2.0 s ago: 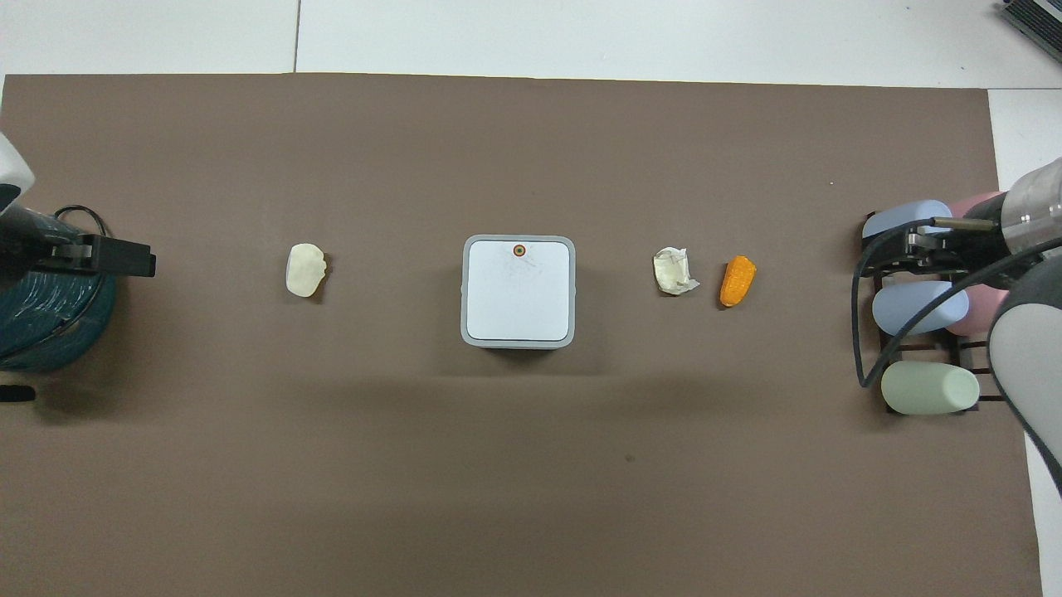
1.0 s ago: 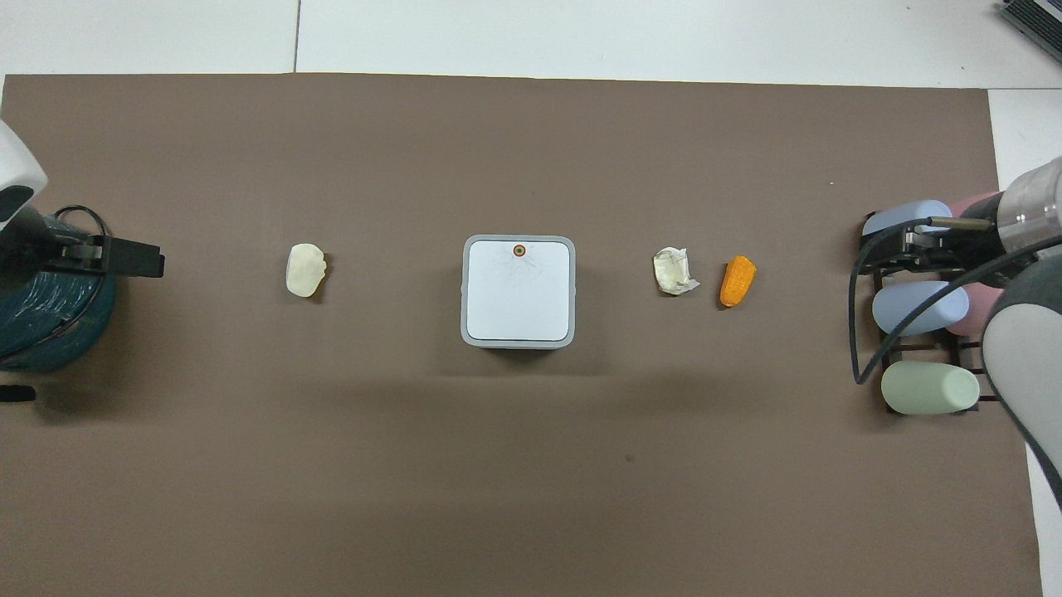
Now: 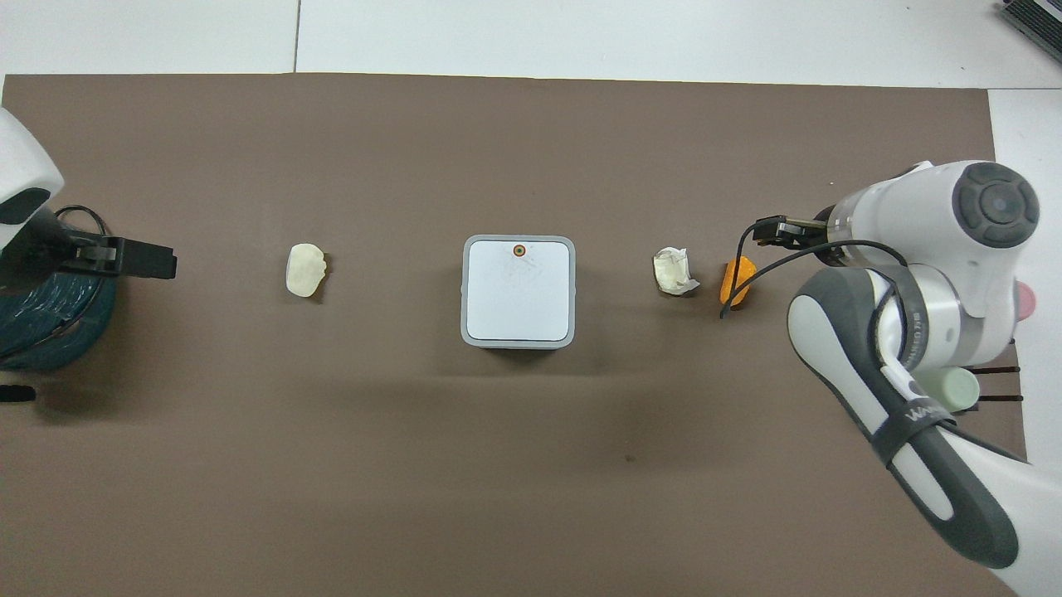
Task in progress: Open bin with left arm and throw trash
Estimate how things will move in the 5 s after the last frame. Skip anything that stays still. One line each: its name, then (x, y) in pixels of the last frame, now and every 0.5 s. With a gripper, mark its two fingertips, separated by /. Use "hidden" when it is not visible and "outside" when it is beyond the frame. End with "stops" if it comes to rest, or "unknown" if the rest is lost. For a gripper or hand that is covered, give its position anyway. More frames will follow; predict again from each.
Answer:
white bin lid: (518, 290) (518, 290) (518, 290) (518, 290) (518, 290) (518, 290) (518, 290) (518, 309) (518, 327) stops
orange carrot piece: (737, 280) (737, 280) (737, 280) (738, 275) (749, 251) (771, 229) (765, 216) (681, 225) (569, 252) (543, 276) (542, 283)
robot's left gripper: (165, 264)/(74, 257) (272, 266)/(210, 266) (362, 258)/(361, 259) (430, 243)/(429, 243) (481, 242)/(480, 242) (507, 263)/(506, 264) (511, 268)/(510, 269) (433, 230)/(432, 231) (334, 216)/(333, 216) (307, 239)/(264, 238) (325, 258)/(277, 255)
robot's right gripper: (823, 250)/(762, 238) (774, 268)/(719, 258) (760, 276)/(712, 269) (746, 266)/(724, 263) (759, 234)/(735, 230) (783, 210)/(758, 205) (786, 196)/(759, 192) (708, 210)/(681, 206) (586, 233)/(560, 228) (568, 271)/(529, 265) (597, 257)/(537, 244)

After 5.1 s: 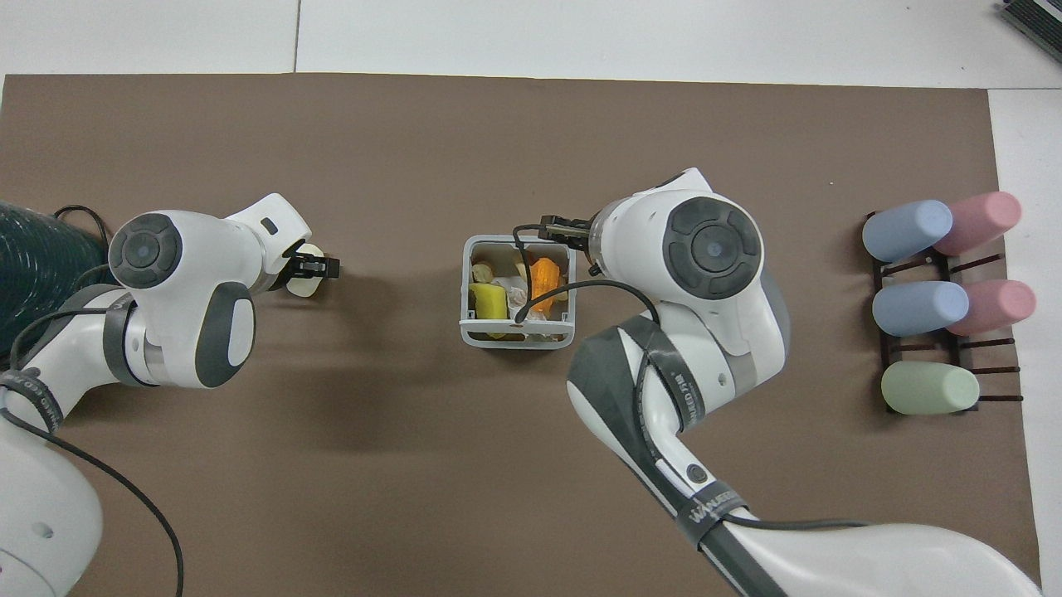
cream paper wad: (305, 269) (311, 262) (385, 248) hidden hidden hidden hidden hidden hidden hidden (509, 270)
crumpled white paper: hidden (674, 270) (674, 270) (679, 256) (687, 243) (695, 232) (703, 221) (680, 221) (661, 226) stops
robot's left gripper: (328, 264)/(283, 261) (317, 262)/(305, 262) (371, 240)/(360, 242) (512, 284)/(501, 285) (525, 288)/(515, 290) (531, 287)/(508, 291) (552, 278)/(490, 289) (549, 281)/(486, 292) (549, 281)/(486, 292) (540, 290)/(477, 301) (398, 196)/(314, 225)
robot's right gripper: (622, 244)/(562, 231) (701, 237)/(645, 236) (703, 273)/(663, 275) (683, 263)/(681, 263) (706, 230)/(704, 230) (716, 225)/(714, 225) (713, 223)/(711, 223) (677, 225)/(674, 225) (662, 231)/(660, 230) stops

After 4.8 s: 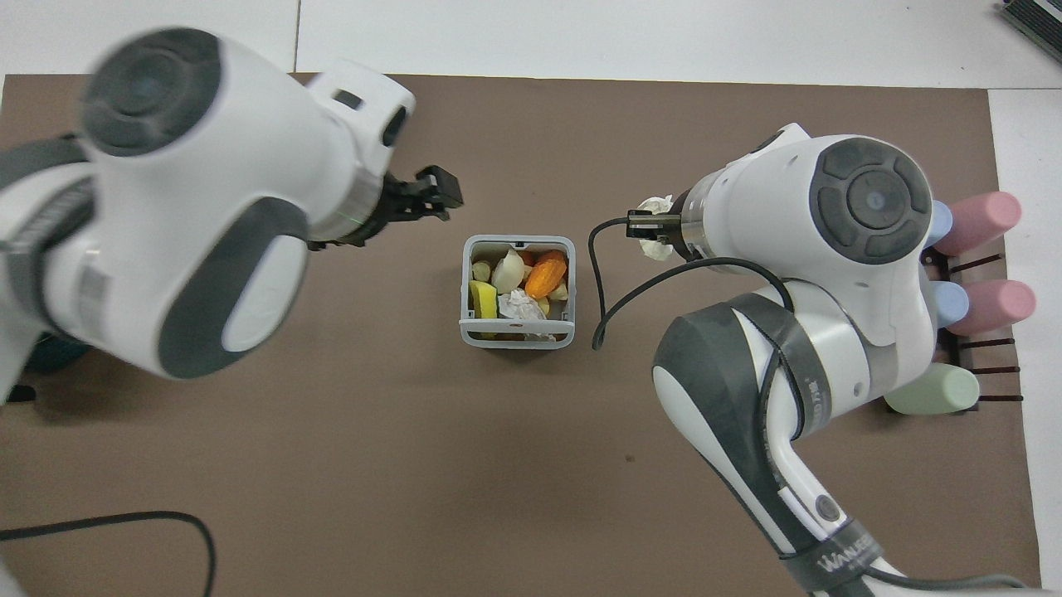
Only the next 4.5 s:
crumpled white paper: (659, 227) (659, 227) (610, 237) (531, 269) hidden (549, 298) stops
robot's left gripper: (435, 206)/(357, 232) (396, 199)/(315, 223) (240, 178)/(158, 188) (158, 212)/(79, 214) (162, 231)/(83, 230) stops
robot's right gripper: (662, 231)/(660, 231) (662, 231)/(660, 231) (613, 240)/(611, 239) (535, 277)/(530, 276) (559, 281)/(506, 274) (636, 243)/(568, 227) (789, 234)/(713, 218) (916, 252)/(834, 238) (960, 267)/(876, 256) (956, 271)/(873, 260)

